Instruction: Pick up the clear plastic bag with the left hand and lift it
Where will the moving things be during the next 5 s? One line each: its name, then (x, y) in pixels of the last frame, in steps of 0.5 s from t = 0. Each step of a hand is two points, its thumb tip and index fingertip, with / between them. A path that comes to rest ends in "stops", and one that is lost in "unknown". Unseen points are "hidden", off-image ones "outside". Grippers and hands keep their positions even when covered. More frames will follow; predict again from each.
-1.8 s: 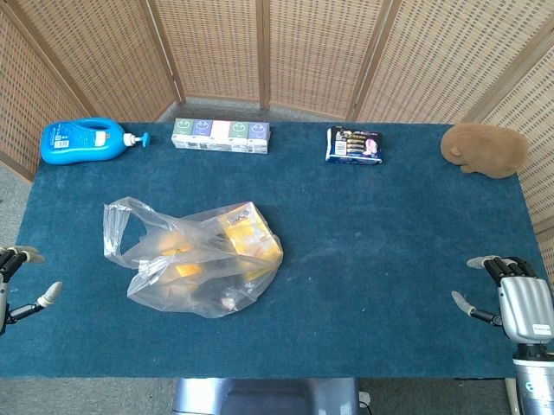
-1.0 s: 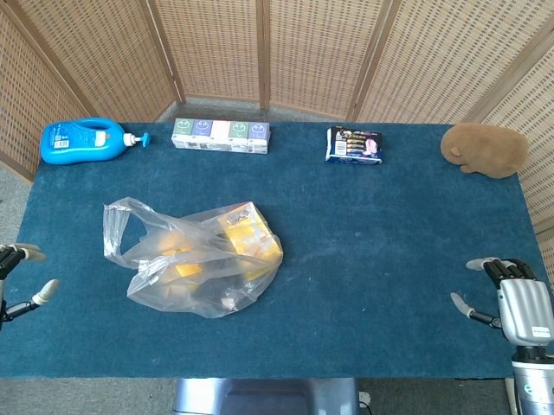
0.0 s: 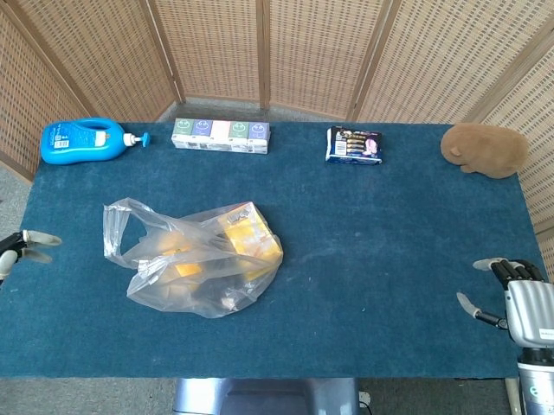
clear plastic bag with groceries: (196, 259) (196, 259) (196, 259) (196, 259) (197, 259) (201, 259) (203, 259) (204, 259) stops
left hand: (12, 252)/(61, 241) (14, 230)/(63, 224) (29, 213)/(77, 212) (59, 204)/(106, 209) (84, 199)/(132, 206) (113, 195)/(159, 210) (122, 191)/(174, 214) (128, 191)/(179, 220) (145, 202)/(187, 226) (137, 202)/(182, 225) (132, 199)/(178, 224)
right hand: (458, 293)/(474, 265) (459, 292)/(475, 264) (461, 292)/(478, 264) (465, 293)/(482, 265) (467, 295)/(484, 267) (472, 297)/(490, 269) (474, 298)/(493, 270) (475, 298)/(494, 270) stops

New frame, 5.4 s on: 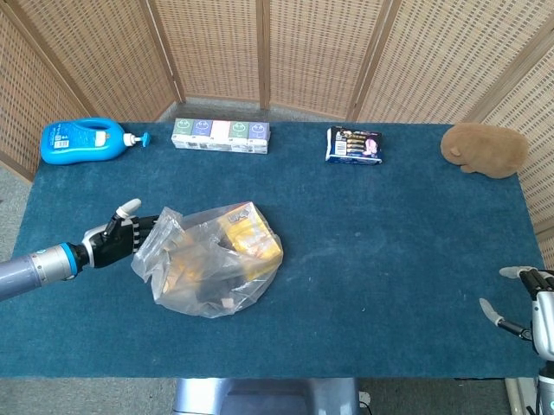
left hand: (138, 201)/(182, 227) (150, 206)/(193, 234) (141, 192)/(190, 227) (124, 188)/(174, 225) (120, 194)/(165, 225) (119, 190)/(165, 220) (112, 189)/(156, 219) (116, 197)/(153, 227) (133, 215)/(162, 246) (152, 226)/(179, 260) (152, 230)/(182, 266)

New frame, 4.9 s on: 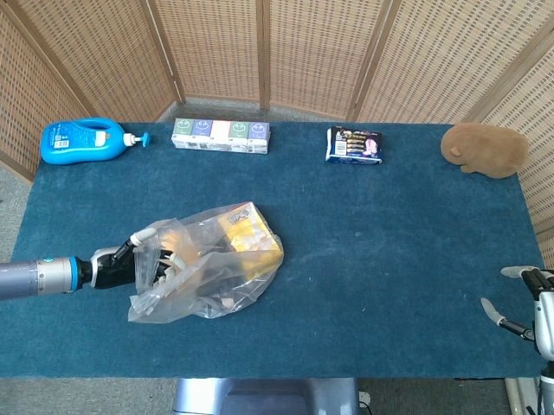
left hand: (154, 230)/(184, 266) (143, 231)/(172, 264) (151, 242)/(176, 277) (152, 251)/(174, 286) (131, 243)/(157, 275) (131, 247)/(155, 280) (141, 253)/(161, 286) (161, 254)/(180, 287) (170, 250)/(192, 284) (172, 267)/(186, 300) (184, 284)/(190, 317)

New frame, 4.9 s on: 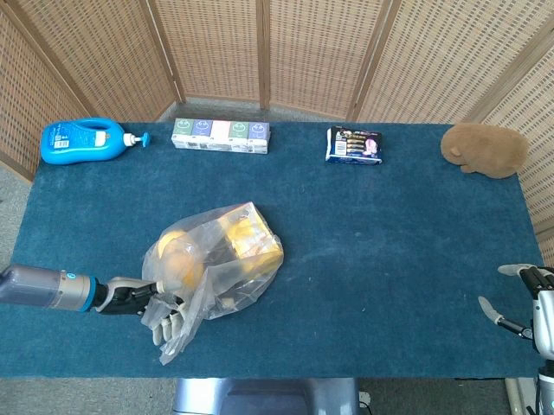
clear plastic bag with groceries: (209, 268) (215, 267) (220, 265) (221, 261) (218, 258) (214, 253) (211, 247) (209, 240) (203, 237) (214, 221) (232, 209)
left hand: (180, 284)/(186, 316) (196, 279)/(206, 317) (203, 265)/(230, 303) (183, 242)/(224, 284) (148, 211)/(198, 253) (132, 193)/(177, 232) (131, 181)/(164, 216) (125, 167)/(159, 206) (132, 147)/(172, 192) (139, 112)/(185, 167) (148, 95)/(197, 156)

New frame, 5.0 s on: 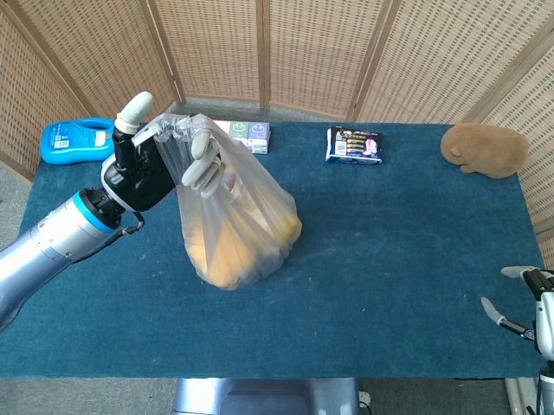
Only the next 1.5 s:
clear plastic bag with groceries: (232, 209) (215, 219) (225, 201) (216, 209)
left hand: (148, 95)/(197, 156) (178, 110)/(176, 153) (174, 105)/(170, 145) (173, 104)/(169, 144)

